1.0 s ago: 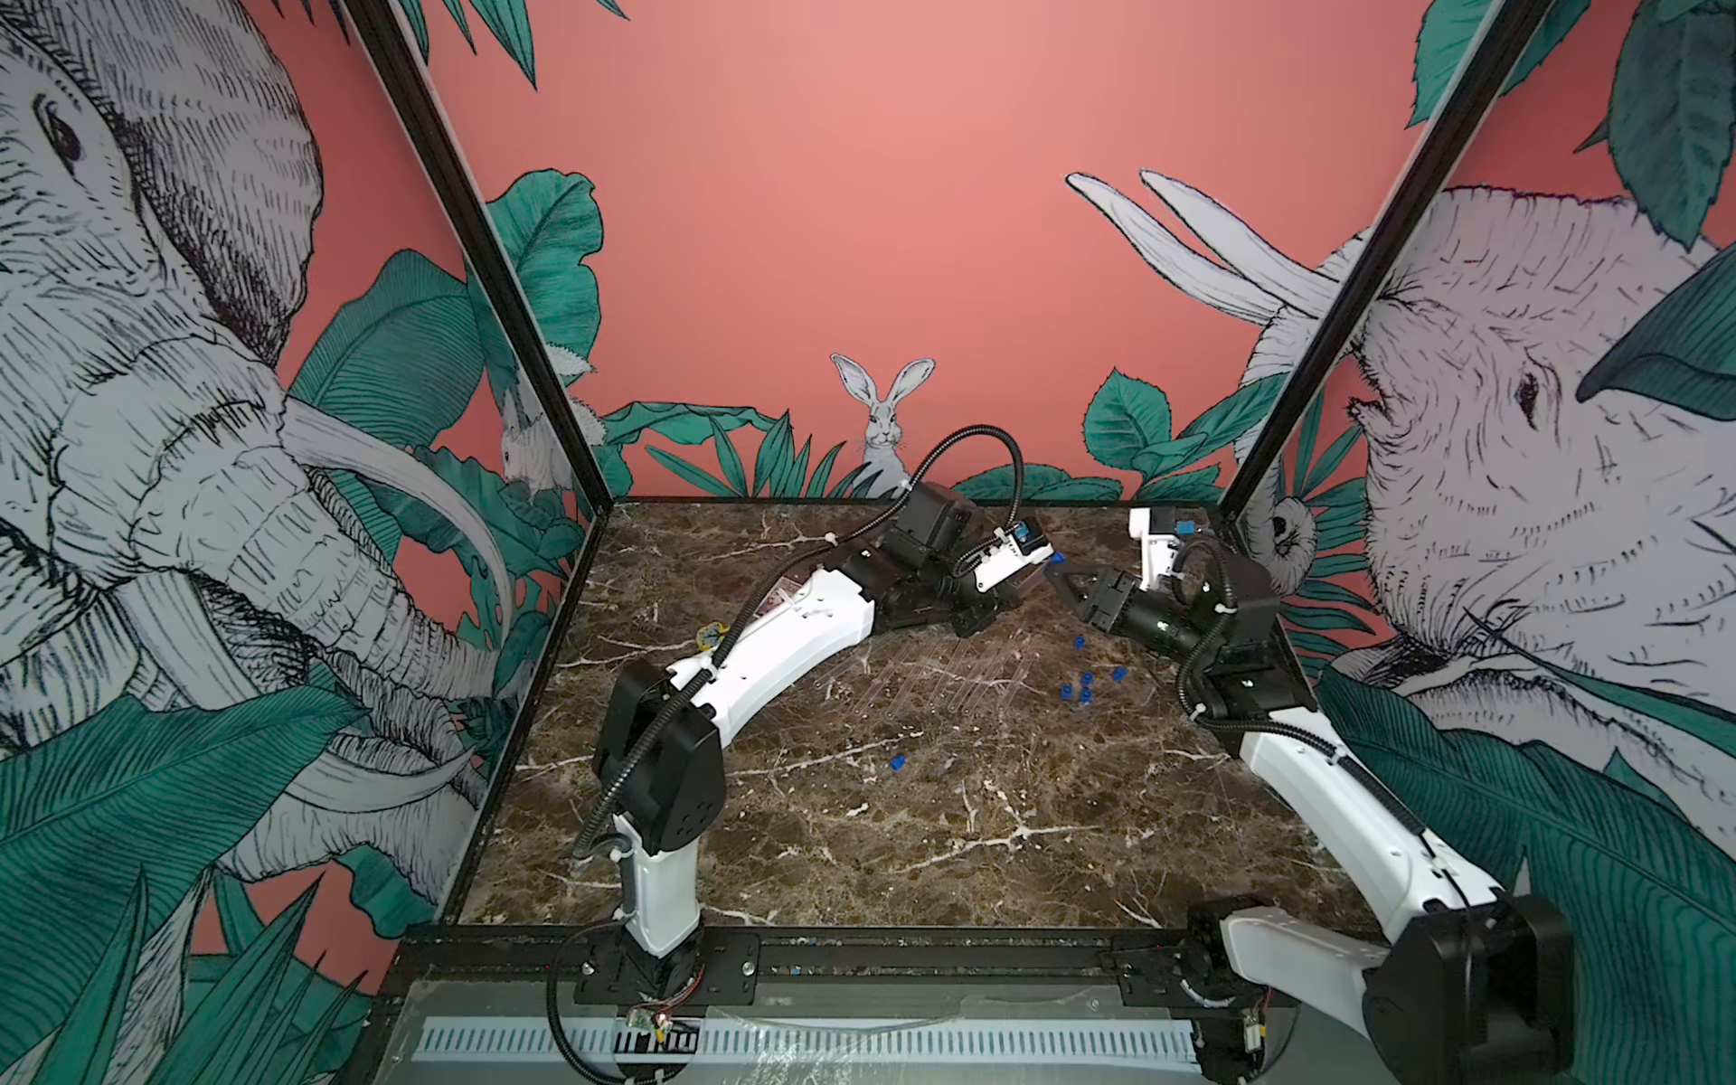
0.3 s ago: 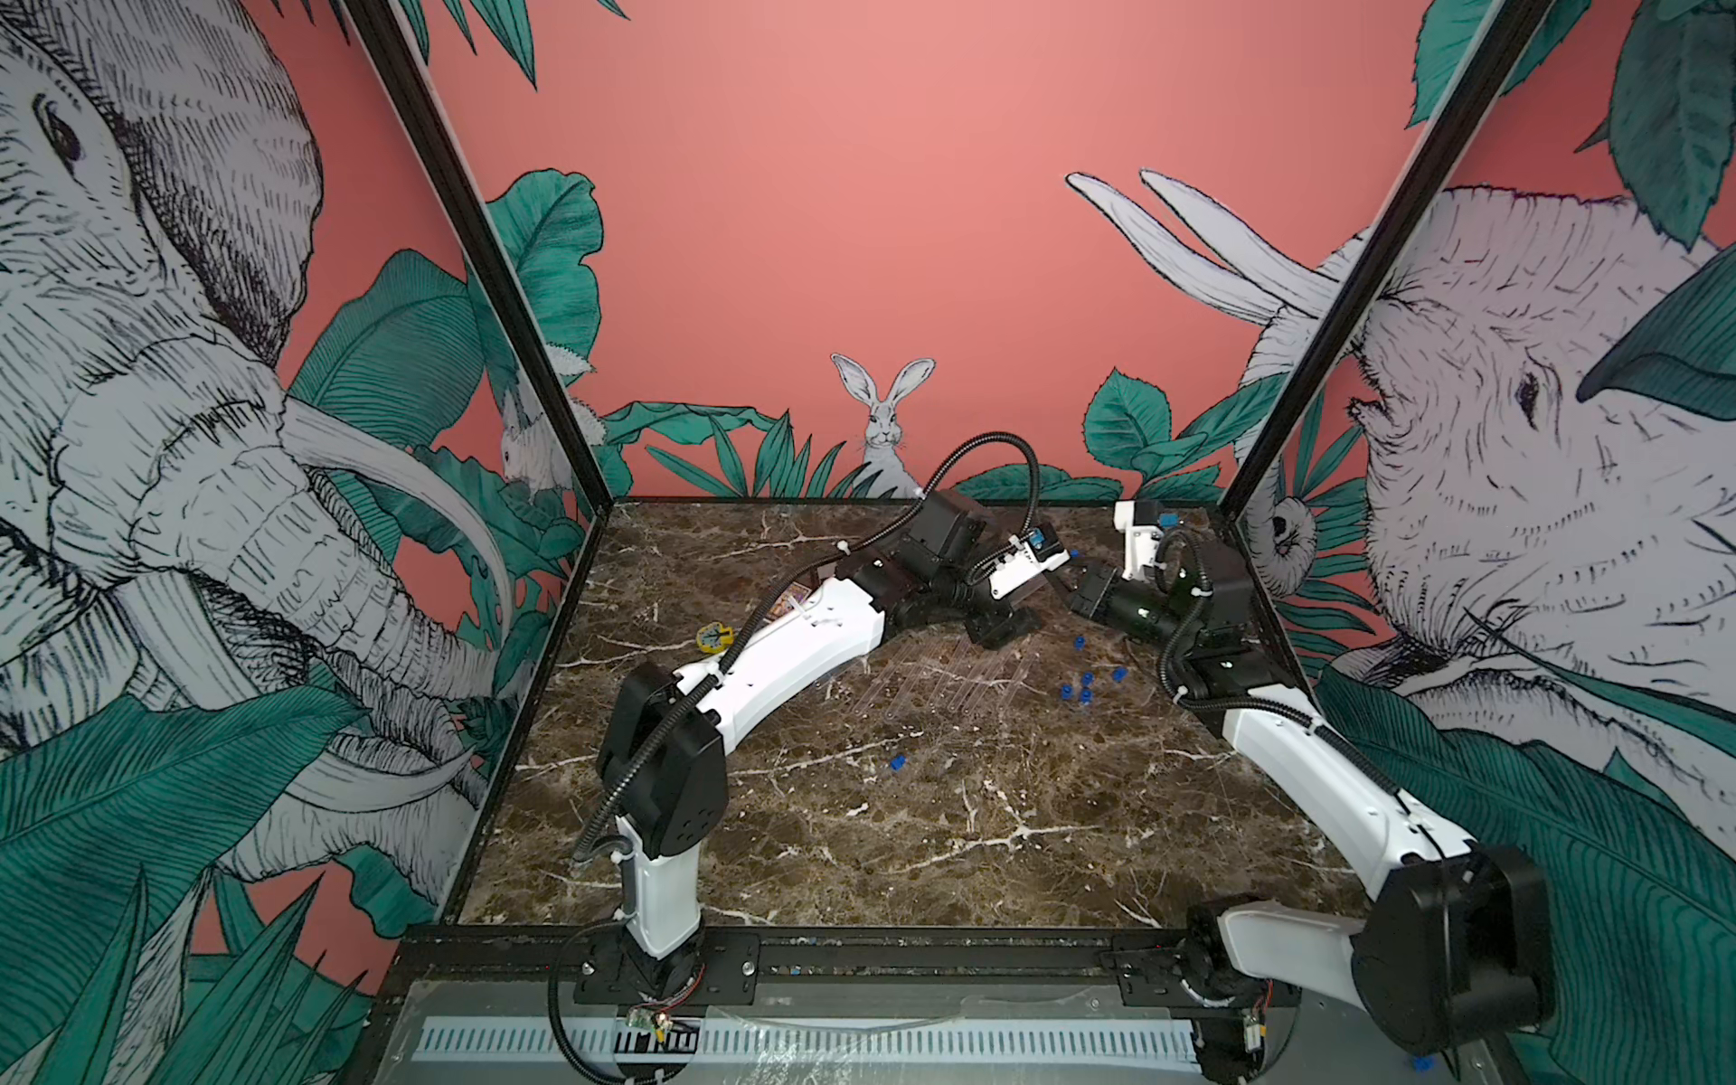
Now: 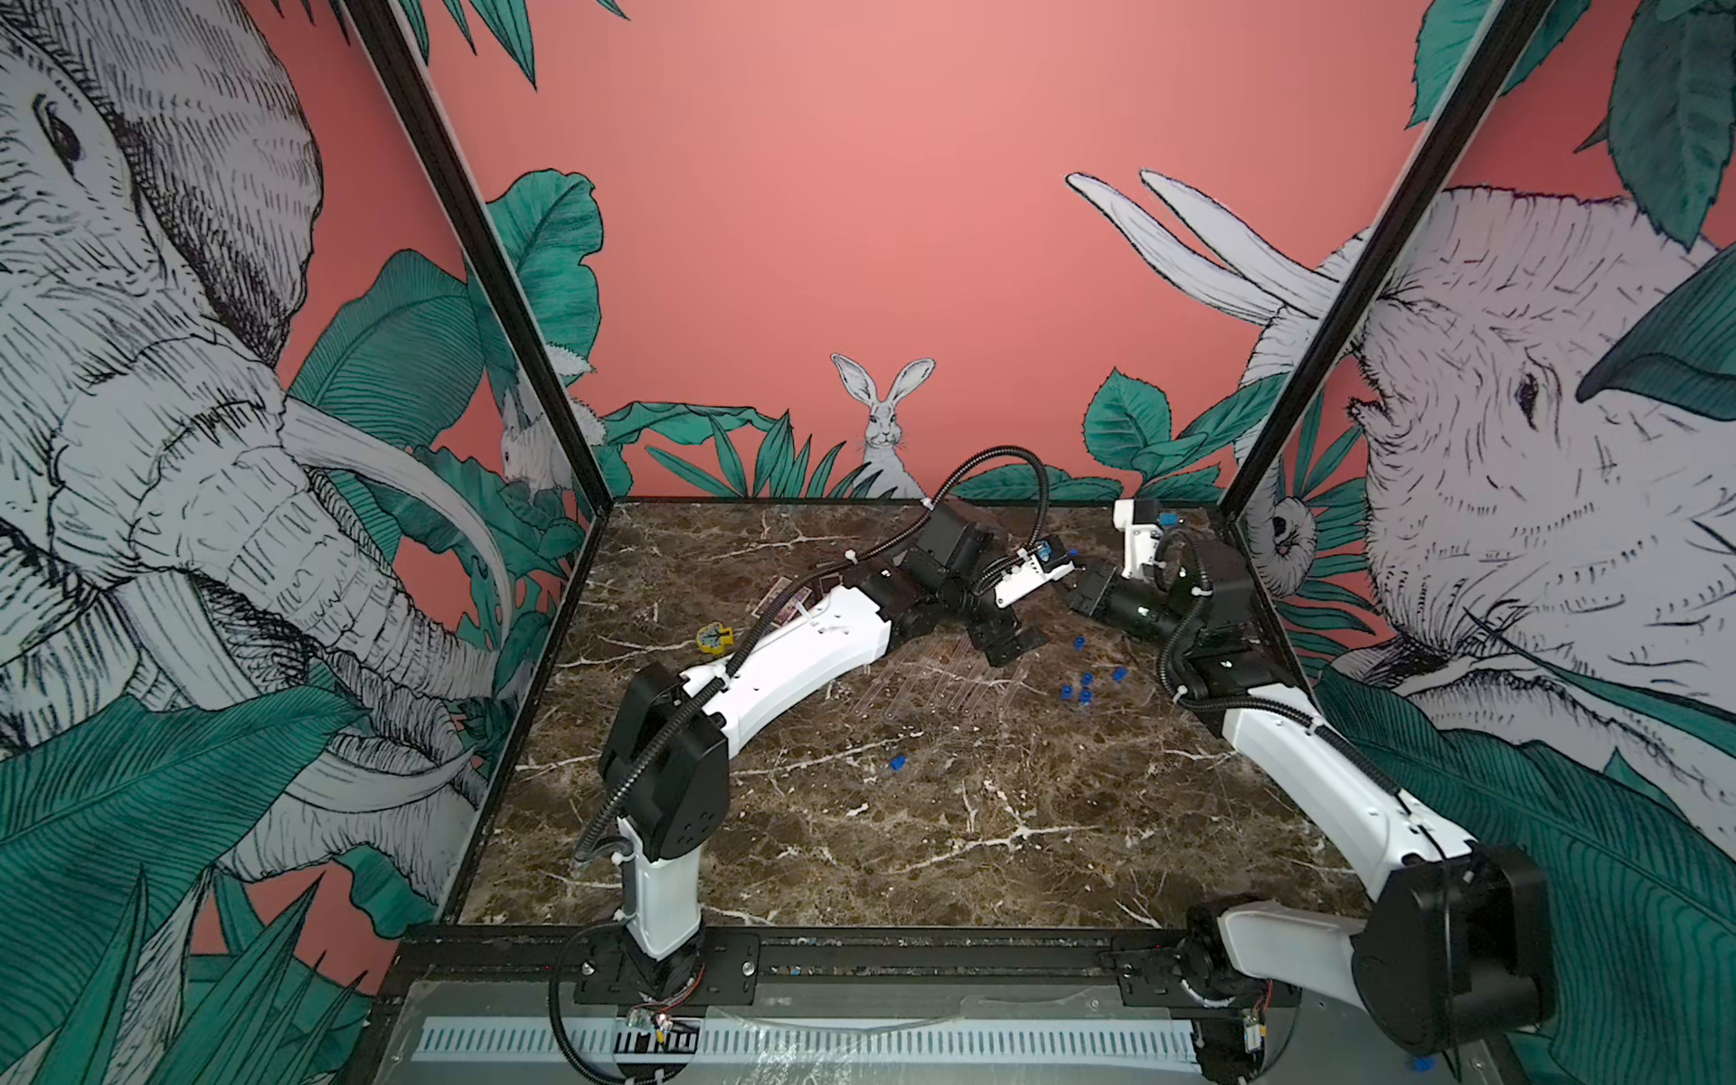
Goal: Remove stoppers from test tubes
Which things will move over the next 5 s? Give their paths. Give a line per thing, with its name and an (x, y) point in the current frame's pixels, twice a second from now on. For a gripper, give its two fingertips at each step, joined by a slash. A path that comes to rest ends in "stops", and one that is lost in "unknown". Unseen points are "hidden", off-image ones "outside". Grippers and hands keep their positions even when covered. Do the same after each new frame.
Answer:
left gripper: (1044, 637)/(1033, 621) (1028, 616)/(1023, 599) (1028, 597)/(1020, 586) (1030, 596)/(1022, 585) (1042, 591)/(1033, 580) (1042, 592)/(1033, 581) (1042, 594)/(1033, 584) (1042, 597)/(1033, 586) (1042, 597)/(1033, 586) (1042, 602)/(1033, 591) (1008, 615)/(1000, 604)
right gripper: (1063, 578)/(1069, 567) (1069, 572)/(1074, 561) (1069, 572)/(1074, 559) (1097, 551)/(1105, 533) (1085, 551)/(1091, 540) (1087, 554)/(1093, 543) (1085, 556)/(1090, 546) (1082, 559)/(1088, 548) (1082, 559)/(1088, 548) (1085, 564)/(1090, 553) (1085, 574)/(1090, 563)

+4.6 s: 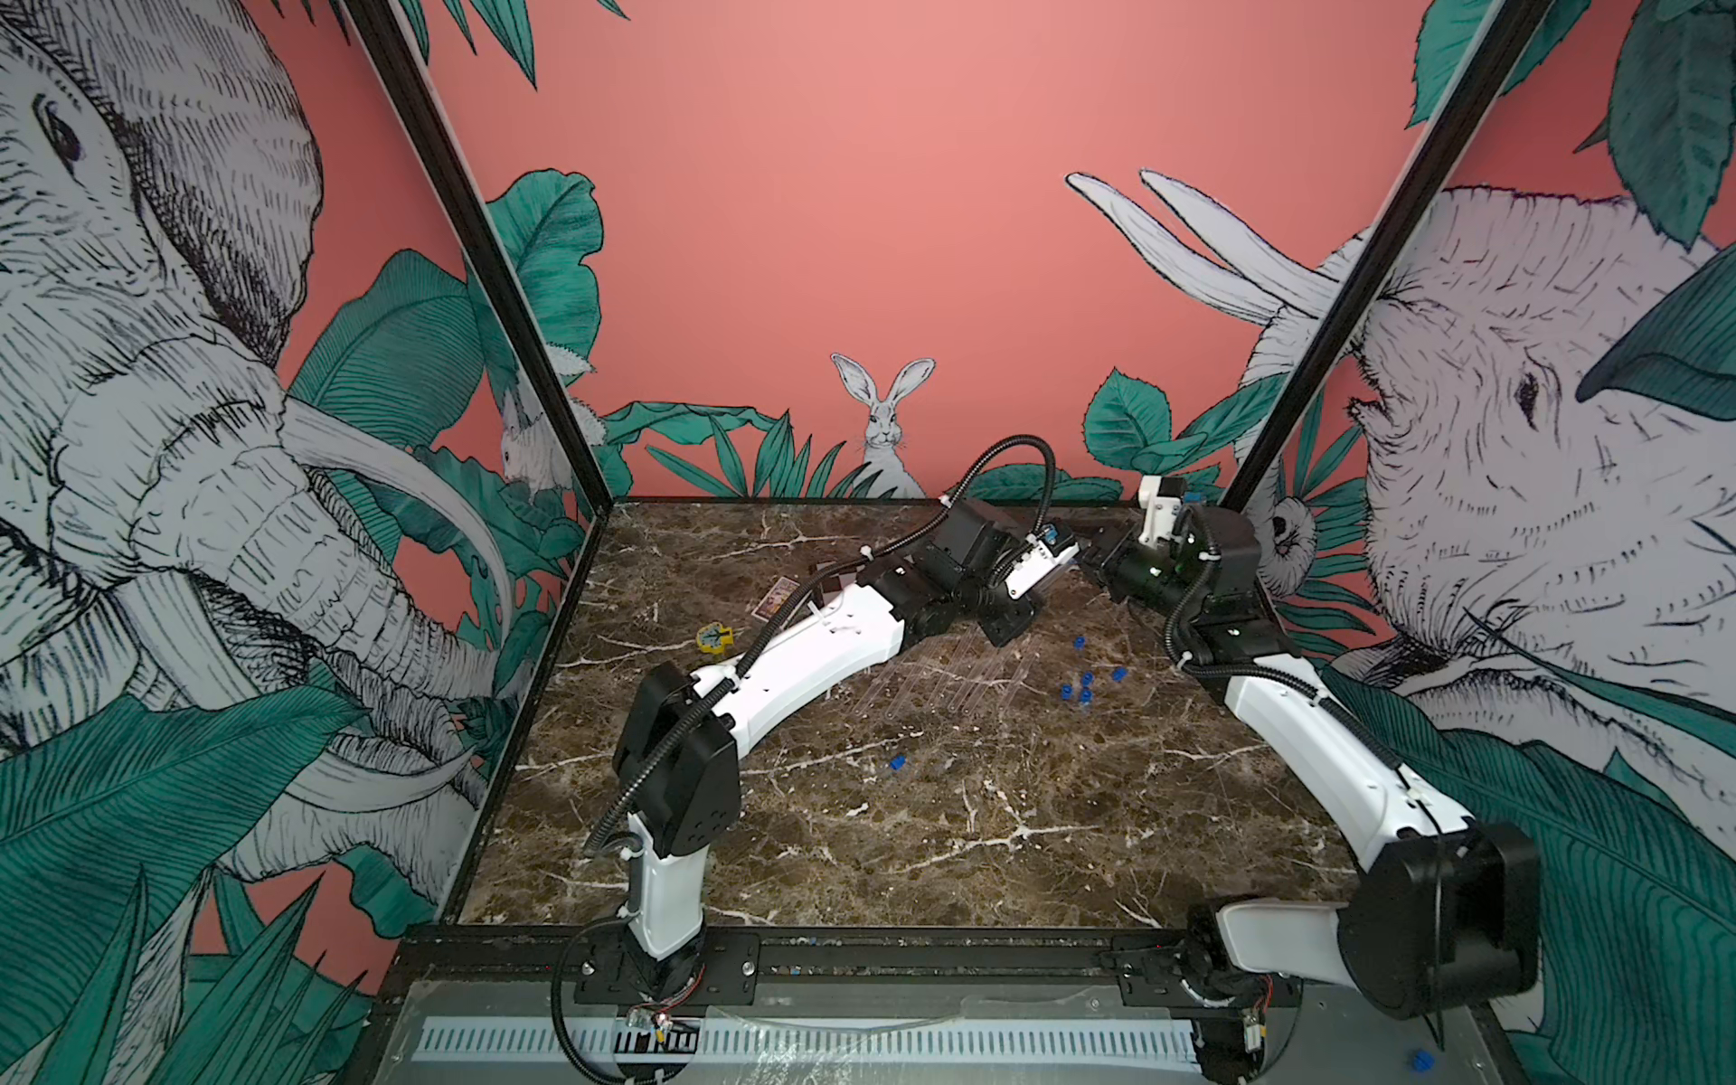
clear test tube: (1047, 580) (1004, 601) (962, 621) (910, 649) (869, 680) (863, 692) stops
left gripper: (1042, 602)/(1033, 591) (1000, 618)/(992, 607) (958, 633)/(950, 622) (908, 656)/(899, 646) (869, 686)/(858, 678) (863, 698)/(852, 690) (863, 703)/(851, 694) (869, 704)/(852, 692) (889, 691)/(867, 675) (885, 672)/(864, 658) (853, 659)/(830, 650)
right gripper: (1085, 564)/(1090, 553) (1085, 577)/(1090, 566) (1085, 589)/(1090, 579) (1085, 606)/(1090, 595) (1077, 630)/(1083, 619) (1064, 647)/(1070, 636) (1051, 657)/(1057, 646) (1044, 662)/(1049, 651) (1038, 663)/(1044, 651) (1038, 663)/(1048, 648) (1067, 625)/(1082, 614)

